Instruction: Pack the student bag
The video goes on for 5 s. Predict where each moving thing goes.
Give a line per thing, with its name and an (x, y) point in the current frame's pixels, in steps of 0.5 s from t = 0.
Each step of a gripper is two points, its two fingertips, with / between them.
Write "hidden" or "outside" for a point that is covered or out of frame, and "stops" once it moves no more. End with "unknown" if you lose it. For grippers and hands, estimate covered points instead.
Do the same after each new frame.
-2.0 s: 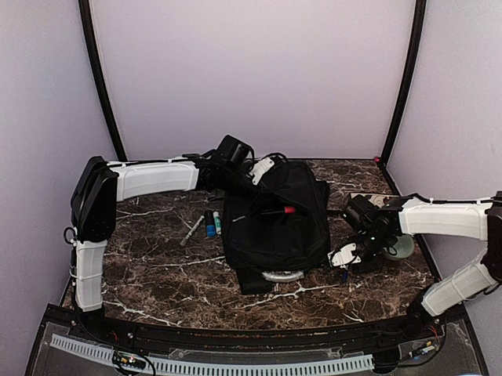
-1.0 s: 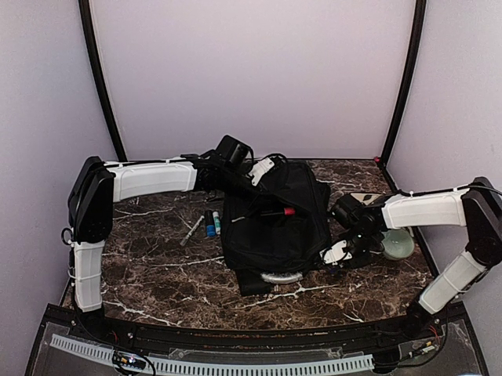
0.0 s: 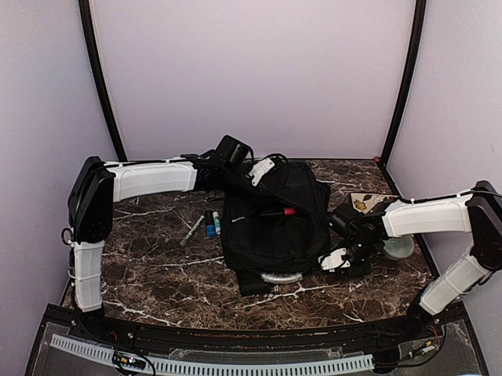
black backpack: (276, 222) (276, 222) (275, 224) (277, 227) (278, 227) (279, 229) (284, 237) (283, 237) (283, 236) (280, 233) (279, 230)
white pen with blue cap: hidden (332, 266) (291, 222) hidden hidden hidden hidden (286, 224) (286, 224) (284, 221) (281, 217)
black marker with red cap: (278, 211) (278, 211) hidden hidden hidden hidden hidden hidden (289, 219) hidden hidden
right gripper: (339, 273)/(343, 276) (330, 265)/(332, 269) (293, 219)/(294, 224) (274, 224)/(275, 228) (273, 220)/(274, 224) (276, 215)/(278, 219) (284, 221)/(286, 227) (286, 218)/(290, 225) (300, 211)/(303, 219) (288, 208)/(291, 216) (288, 205)/(290, 211)

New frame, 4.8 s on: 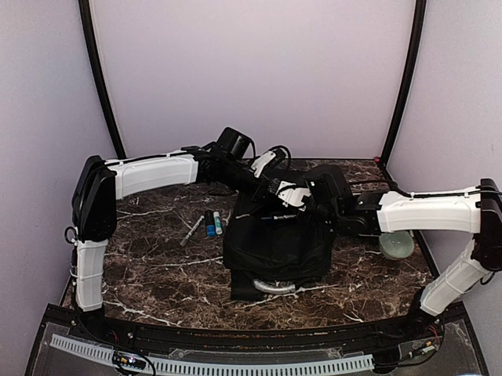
black backpack: (279, 231) (278, 229) (277, 227) (281, 225) (284, 223) stops
silver-white pen: (192, 230) (192, 230) (192, 230) (192, 230) (192, 230) (192, 230) (192, 230) (191, 230) (189, 229) (207, 215) (245, 219)
left gripper: (267, 193)/(269, 190) (240, 197)/(246, 192) (215, 211)/(222, 205) (220, 230)/(226, 225) (226, 230)/(231, 224) (208, 224)/(216, 220) (190, 224)/(201, 224) (190, 227)/(198, 228) (190, 226)/(194, 227) (206, 214)/(211, 213) (243, 220)/(247, 217)
right gripper: (287, 204)/(290, 211) (289, 207)/(291, 211) (291, 209)/(292, 212) (297, 207)/(299, 210) (301, 205)/(303, 208) stops

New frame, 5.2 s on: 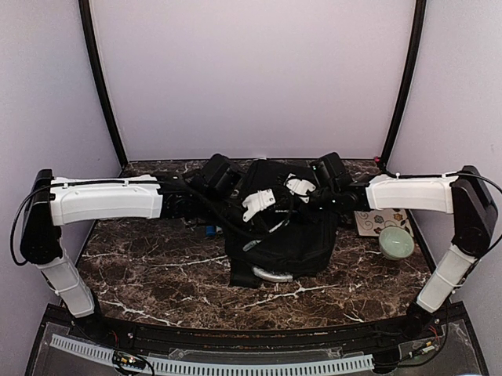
silver-white pen: (264, 235) hidden hidden hidden hidden (291, 213) stops
left gripper: (263, 236)/(267, 233) (271, 228)/(274, 225) (279, 220)/(282, 218) (283, 215)/(288, 212) (280, 218)/(287, 214) (265, 222)/(271, 216) (209, 202)/(218, 195) (200, 212)/(213, 212) (202, 217)/(215, 217) (203, 221)/(213, 222) (198, 225)/(207, 226)

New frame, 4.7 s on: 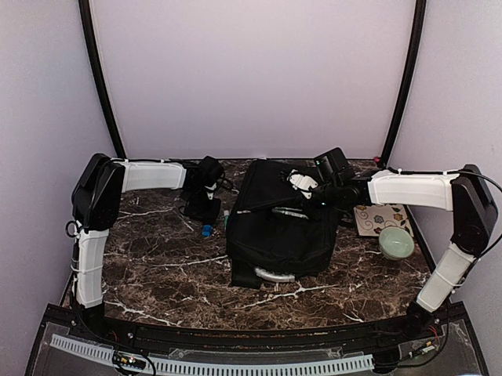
black marker with blue cap: (208, 223) (196, 231) (242, 236) hidden hidden hidden hidden hidden hidden (293, 217) (293, 217)
left gripper: (203, 222)/(213, 223) (193, 228)/(202, 229) (244, 236)/(249, 230) (275, 237)/(278, 231) (283, 230)/(285, 224) (290, 223)/(291, 217) (292, 221)/(294, 214) (289, 231)/(294, 223) (272, 245)/(279, 237) (229, 222)/(238, 216) (200, 211)/(212, 209)

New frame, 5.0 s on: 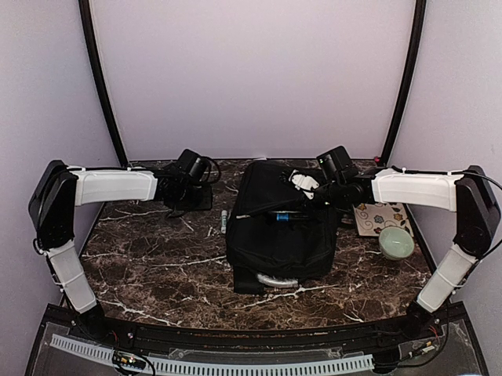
white and green glue stick: (224, 222) (224, 222) (216, 222) (207, 222) (225, 204) (262, 207) hidden (289, 233) hidden hidden (286, 223)
left gripper: (200, 211)/(212, 209) (212, 218)/(225, 217) (210, 223)/(221, 223) (204, 224)/(212, 224) (220, 209)/(226, 211) (255, 211)/(258, 215) (274, 234)/(276, 239) (282, 231)/(283, 237) (283, 223)/(284, 230) (278, 222)/(279, 230) (256, 220)/(260, 222)

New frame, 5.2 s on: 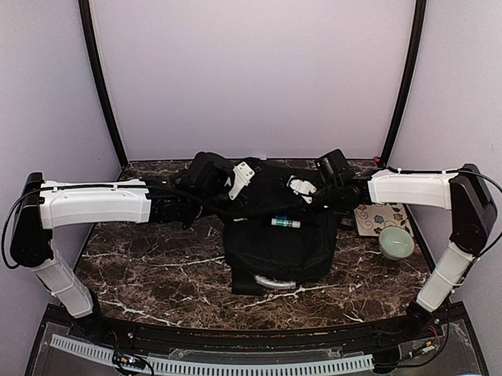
white and green glue stick: (285, 223) (279, 232) (279, 233) (279, 233) (279, 233) (280, 233) (282, 232) (285, 231) (286, 231) (287, 232) hidden
left gripper: (238, 211)/(246, 204) (212, 216)/(217, 209) (215, 226)/(218, 218) (213, 234)/(217, 226) (214, 234)/(217, 226) (216, 233)/(218, 226) (221, 230)/(223, 226) (226, 228)/(227, 225) stops
right gripper: (305, 204)/(307, 207) (293, 220)/(298, 224) (259, 213)/(266, 217) (229, 229)/(236, 232) (229, 227)/(235, 231) (238, 225)/(243, 228) (244, 218)/(250, 221) (247, 215)/(252, 218) (241, 225)/(245, 227) (244, 221)/(248, 223) (262, 213)/(267, 215)

